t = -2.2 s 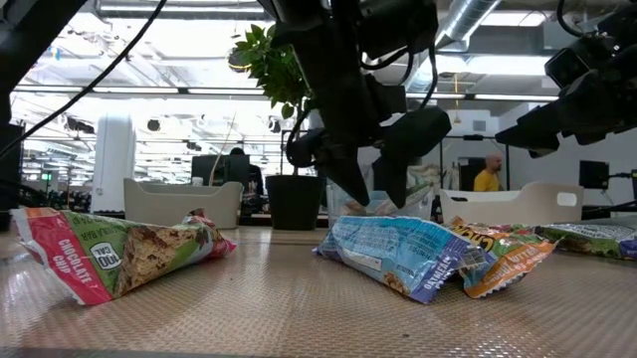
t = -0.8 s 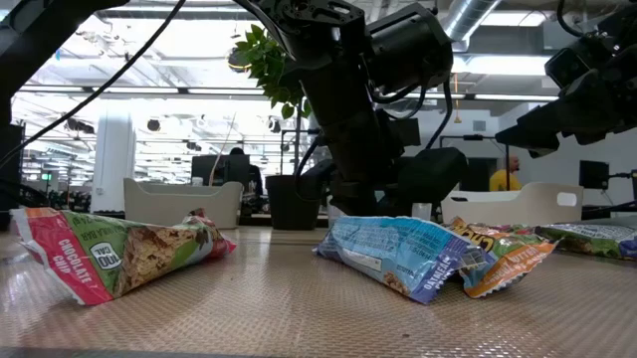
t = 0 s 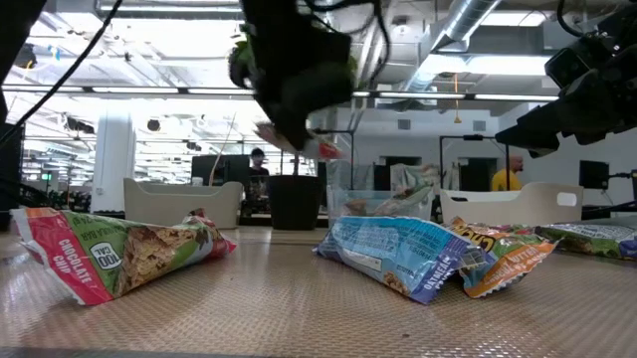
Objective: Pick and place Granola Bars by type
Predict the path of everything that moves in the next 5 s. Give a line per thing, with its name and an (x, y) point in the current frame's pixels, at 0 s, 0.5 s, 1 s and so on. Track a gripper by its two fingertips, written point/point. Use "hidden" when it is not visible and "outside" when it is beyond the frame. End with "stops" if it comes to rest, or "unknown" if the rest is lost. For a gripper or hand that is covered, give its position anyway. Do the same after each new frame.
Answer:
red and green granola bar: (298, 142) (270, 103) (219, 116) (210, 128) (188, 157) (172, 179) (170, 178) hidden hidden hidden hidden
robot's left gripper: (296, 147)/(299, 150) (269, 98)/(271, 100) (212, 114)/(214, 116) (219, 130)/(222, 131) (187, 160)/(189, 162) (165, 181)/(167, 183) (162, 156)/(173, 168) (207, 116)/(217, 129) (217, 120)/(182, 144) (204, 144)/(137, 187) (205, 162)/(125, 207)

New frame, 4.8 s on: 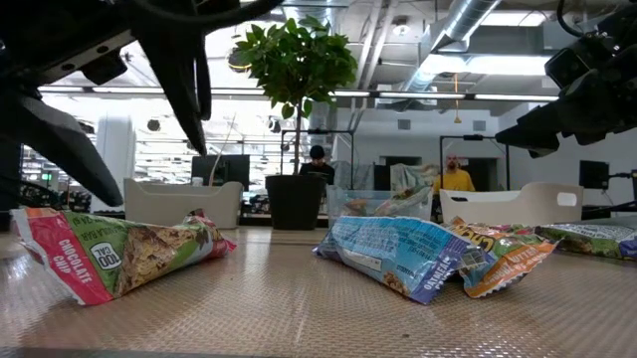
chocolate chip granola bar: (123, 252) (123, 252) (123, 252) (114, 255) (194, 207) (190, 180) (186, 152) (183, 136) (187, 163) (191, 190) (192, 196)
robot's left gripper: (204, 151)/(125, 199) (222, 204)/(142, 243) (216, 246)/(124, 279) (155, 271)/(80, 288) (220, 230)/(202, 238) (315, 128)/(314, 132) (224, 116)/(225, 119) (184, 140)/(187, 143) (189, 158)/(191, 161) (185, 154)/(193, 166) (217, 128)/(226, 136)

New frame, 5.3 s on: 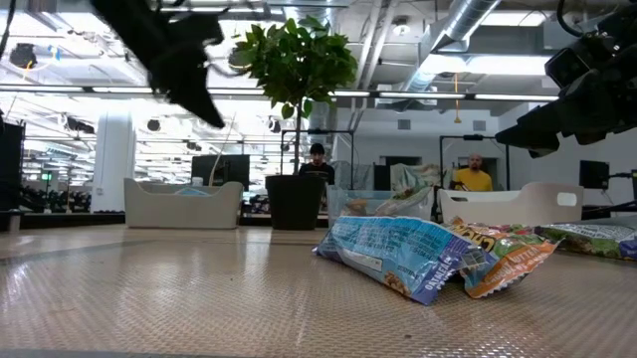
robot's left gripper: (219, 123)/(224, 125) (196, 141)/(191, 138) (184, 124)/(173, 121) (161, 84)/(137, 78) (164, 87)/(143, 78) stops
robot's right gripper: (516, 129)/(496, 142) (516, 129)/(496, 142) (516, 129)/(496, 142) (516, 129)/(496, 141) (516, 129)/(496, 141) (516, 129)/(496, 141) (514, 122)/(499, 146) (471, 94)/(475, 123) (470, 183)/(491, 196) (474, 209)/(501, 217) (478, 243)/(505, 245)

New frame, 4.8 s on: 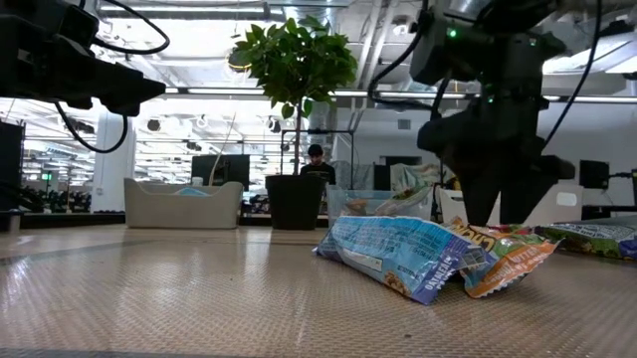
red and green granola bar: (495, 236) (494, 233) (371, 181) (295, 119) (246, 118) (204, 166) (198, 191) stops
robot's right gripper: (477, 231)/(503, 236) (473, 241)/(489, 243) (347, 167)/(348, 168) (287, 108)/(289, 108) (231, 95)/(233, 94) (211, 116)/(220, 115) (204, 113)/(223, 113) (222, 119)/(239, 120) (344, 153)/(363, 163) (487, 179)/(509, 180) (583, 205)/(609, 201)

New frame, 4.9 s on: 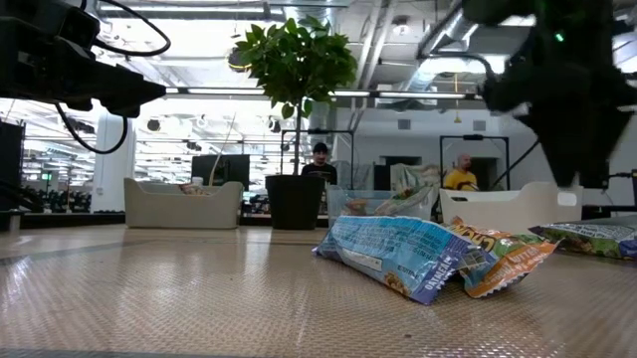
purple and green granola bar: (592, 240) (592, 240) (592, 240) (501, 178) (497, 148) hidden hidden hidden hidden hidden hidden
robot's right gripper: (563, 187)/(587, 183) (604, 251)/(631, 249) (611, 258)/(626, 257) (491, 187)/(492, 188) (497, 152)/(500, 151) (499, 159)/(515, 151) (449, 129)/(472, 157) (414, 116)/(447, 153) (376, 212)/(414, 225) (392, 230)/(431, 239) (387, 241)/(401, 245)

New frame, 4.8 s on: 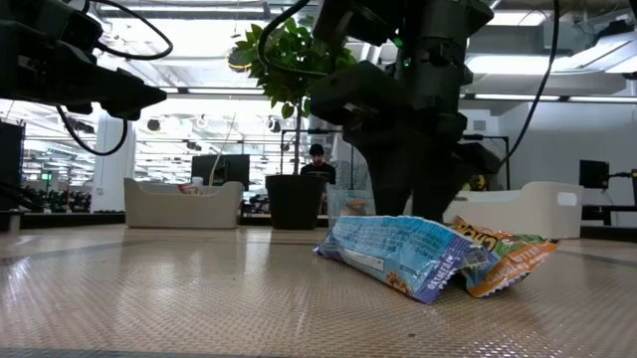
purple and yellow granola bar: hidden hidden (408, 177) (463, 137) (513, 157) (496, 182) hidden hidden hidden hidden hidden
blue oatmeal raisin granola bar: (398, 255) (399, 255) (401, 255) (402, 256) (402, 256) (402, 256) (402, 255) (404, 255) (406, 255) (381, 201) (336, 112)
orange peanut butter granola bar: (495, 257) (498, 251) (494, 251) (486, 256) (486, 256) (486, 256) (486, 256) (486, 256) (486, 256) (482, 256) (477, 256)
robot's right gripper: (390, 229)/(416, 236) (388, 250)/(389, 250) (383, 166)/(383, 167) (463, 105)/(464, 104) (506, 146)/(506, 146) (491, 174)/(501, 164) (424, 120)/(448, 138) (366, 106)/(403, 149) (366, 235)/(406, 244) (373, 257)/(399, 259) (308, 122)/(310, 123)

